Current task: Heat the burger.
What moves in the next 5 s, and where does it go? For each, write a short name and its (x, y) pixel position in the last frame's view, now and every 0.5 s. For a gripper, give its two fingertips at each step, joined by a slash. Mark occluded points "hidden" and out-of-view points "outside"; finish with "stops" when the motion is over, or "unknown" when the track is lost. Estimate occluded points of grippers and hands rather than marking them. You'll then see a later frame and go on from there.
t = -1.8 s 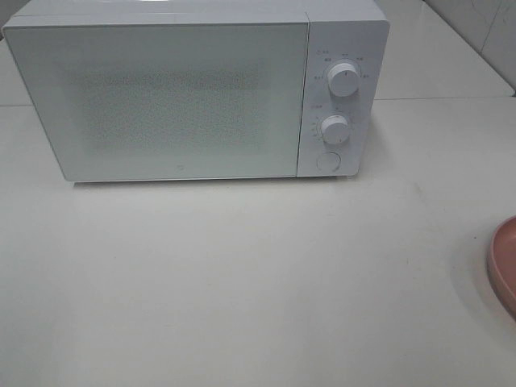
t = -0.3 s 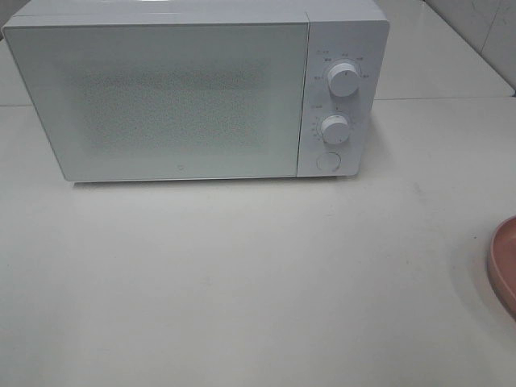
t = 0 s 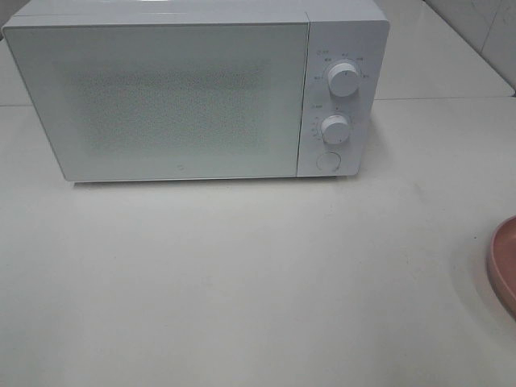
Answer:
black robot gripper: outside outside outside outside (413, 90)/(420, 93) (371, 128)/(377, 131) (356, 137)/(362, 139) (368, 139)/(373, 143) (365, 164)/(366, 169) (354, 168)/(355, 174) (343, 173)/(344, 178)

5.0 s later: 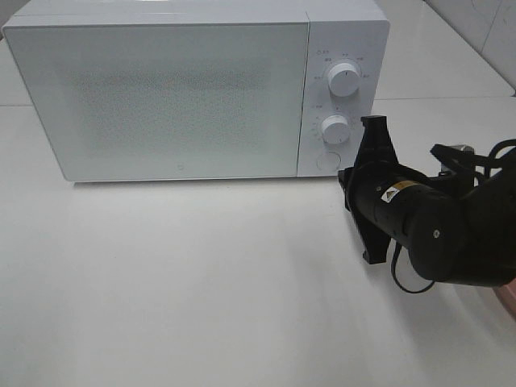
white microwave door: (165, 102) (165, 102) (165, 102) (165, 102) (166, 103) (160, 114) (128, 160) (106, 174) stops
black robot gripper: (343, 173)/(344, 178) (338, 168)/(339, 173) (333, 163)/(335, 168) (328, 159)/(330, 164) (327, 158)/(328, 163) (326, 158)/(327, 163) (326, 158)/(327, 163) (326, 157)/(327, 162) (327, 153)/(329, 159) (338, 143)/(339, 149) (344, 166)/(348, 164)

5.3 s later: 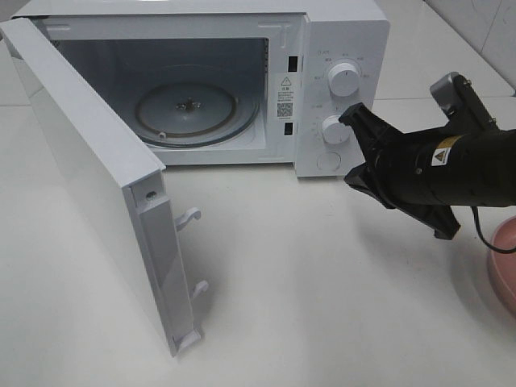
black robot gripper: (348, 179)/(354, 173) (365, 206)/(376, 195) (406, 272)/(427, 267) (429, 285)/(459, 280) (469, 286)/(496, 279) (485, 284)/(512, 272) (475, 300)/(509, 281) (478, 309)/(514, 285) (500, 310)/(514, 295) (510, 310)/(514, 300) (514, 304)/(514, 296)

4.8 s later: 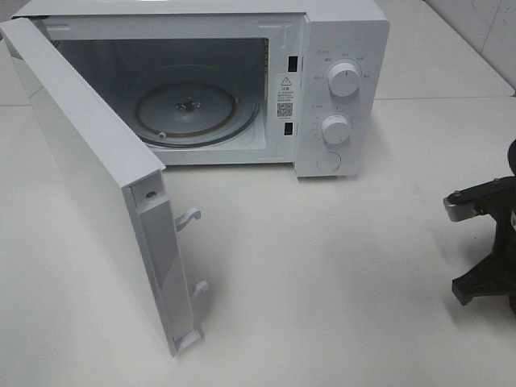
pink plate: hidden hidden hidden hidden hidden (514, 219) (514, 227) (514, 246) (514, 255) (502, 255) (470, 259)
burger: hidden hidden hidden hidden hidden hidden hidden hidden (514, 215) (502, 218) (466, 220)
black robot gripper: (514, 310)/(514, 302) (514, 295)/(514, 287) (514, 281)/(514, 273) (514, 270)/(514, 262) (514, 270)/(514, 262) (514, 273)/(514, 264) (514, 288)/(514, 278) (514, 313)/(514, 302) (514, 328)/(514, 317) (514, 329)/(514, 318) (510, 330)/(508, 319)

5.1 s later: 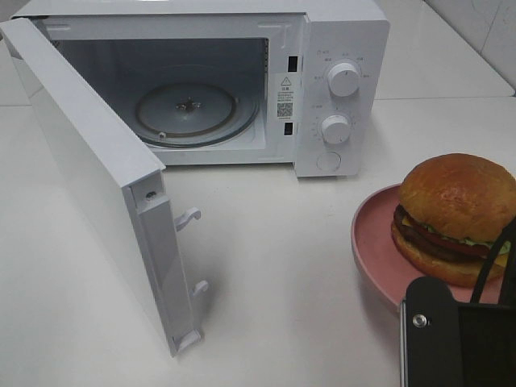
pink plate: (463, 260) (427, 258) (399, 263) (347, 271) (339, 247) (329, 213) (324, 224) (296, 220) (266, 193) (241, 181) (223, 168)
burger: (458, 220) (415, 212) (378, 213) (322, 225) (316, 204) (309, 173) (303, 183) (276, 180) (251, 156) (225, 147) (207, 134)
black robot gripper: (509, 331)/(506, 319) (477, 326)/(475, 315) (445, 331)/(442, 320) (403, 339)/(399, 327) (396, 310)/(391, 298) (389, 268)/(384, 258) (384, 275)/(378, 265) (360, 268)/(355, 257) (329, 231)/(326, 222) (298, 215)/(295, 206) (273, 200)/(270, 191)

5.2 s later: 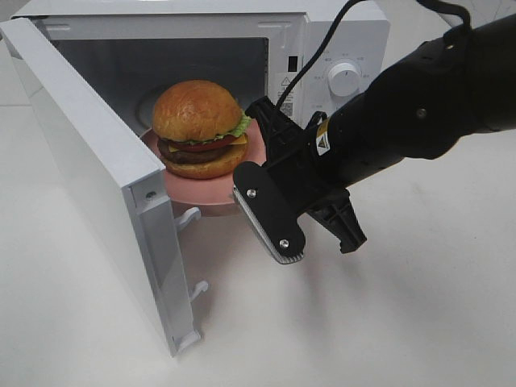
pink plate: (215, 164) (195, 147) (190, 137) (191, 122) (196, 110) (198, 108) stops
burger: (200, 129) (180, 118) (181, 108) (186, 92) (193, 81) (197, 79) stops
black robot gripper: (263, 193)/(260, 185) (235, 173)/(233, 164) (223, 159)/(221, 151) (214, 144)/(213, 136) (208, 135)/(207, 128) (204, 133)/(203, 126) (203, 134)/(201, 123) (204, 138)/(202, 117) (207, 144)/(204, 110) (221, 156)/(217, 104) (231, 164)/(226, 101)

